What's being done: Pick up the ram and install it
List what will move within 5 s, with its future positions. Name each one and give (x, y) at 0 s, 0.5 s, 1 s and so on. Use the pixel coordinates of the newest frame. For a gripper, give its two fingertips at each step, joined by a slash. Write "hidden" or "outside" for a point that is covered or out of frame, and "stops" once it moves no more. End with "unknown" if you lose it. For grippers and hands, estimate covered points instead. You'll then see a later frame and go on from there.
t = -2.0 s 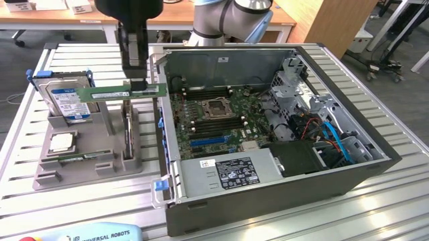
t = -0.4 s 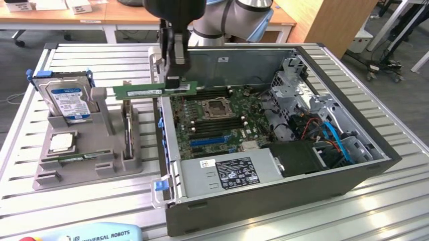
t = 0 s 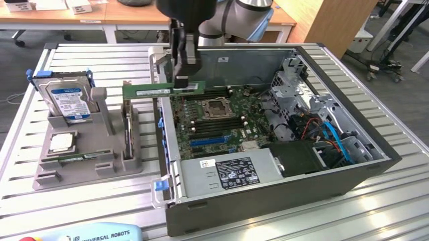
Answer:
green RAM stick: (164, 90) (175, 89) (186, 88) (195, 88) (204, 88) (214, 87) (222, 87) (227, 86) (228, 84) (229, 83) (230, 81)
gripper: (180, 85)/(180, 85) (190, 84)/(190, 85) (200, 84)/(200, 84) (209, 83)/(209, 84) (219, 82)/(219, 83) (228, 82)/(228, 82) (236, 81)/(237, 82) (244, 81)/(244, 81) (246, 81)/(247, 81) (245, 79)/(246, 79) (244, 75)/(244, 76)

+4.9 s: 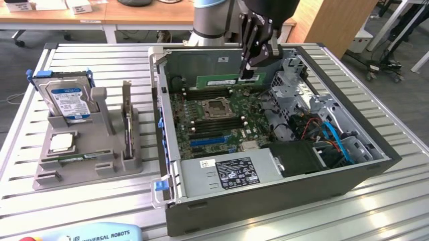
green RAM stick: (230, 82) (229, 78) (227, 74) (226, 70) (224, 67) (224, 65) (223, 64) (222, 66) (221, 69) (221, 72) (220, 76)
gripper: (244, 76)/(244, 76) (242, 72)/(243, 73) (240, 68)/(241, 69) (239, 65)/(239, 65) (237, 61)/(237, 62) (236, 60)/(236, 60) (235, 59)/(235, 59) (234, 61)/(234, 62) (233, 65)/(233, 65) (232, 68)/(233, 68) (232, 71)/(232, 71)

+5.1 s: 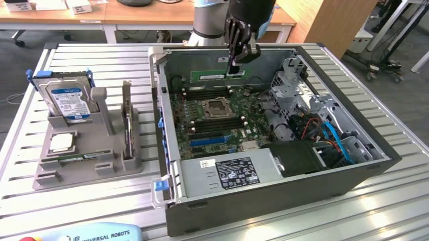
green RAM stick: (220, 76) (219, 79) (219, 81) (219, 82) (224, 81) (226, 81) (227, 81) (227, 83) stops
gripper: (232, 72)/(232, 72) (231, 75)/(231, 75) (230, 77)/(231, 77) (231, 77)/(231, 77) (235, 76)/(235, 77) (238, 76)/(239, 77) (238, 77)/(238, 77) (238, 79)/(238, 79) stops

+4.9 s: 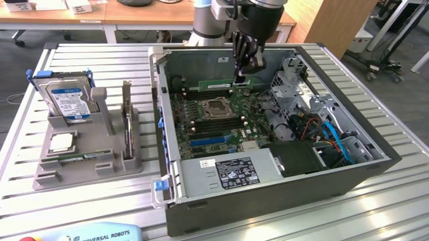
green RAM stick: (227, 86) (226, 87) (226, 89) (226, 90) (225, 93) (225, 96) (225, 99) (224, 101) (224, 102) stops
gripper: (238, 81)/(238, 81) (238, 82)/(238, 82) (238, 83)/(238, 83) (237, 86)/(237, 86) (236, 89)/(236, 89) (235, 92)/(235, 92) (234, 94)/(235, 95) (234, 97)/(234, 98) (233, 99)/(233, 100) stops

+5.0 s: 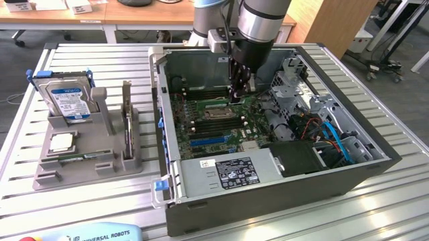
green RAM stick: (223, 105) (223, 106) (223, 108) (223, 111) (223, 112) (223, 113) (223, 113) stops
gripper: (233, 101)/(233, 101) (233, 101)/(233, 102) (232, 104)/(233, 104) (232, 106)/(232, 107) (232, 107)/(232, 108) (231, 108)/(232, 108) (231, 109)/(231, 109) stops

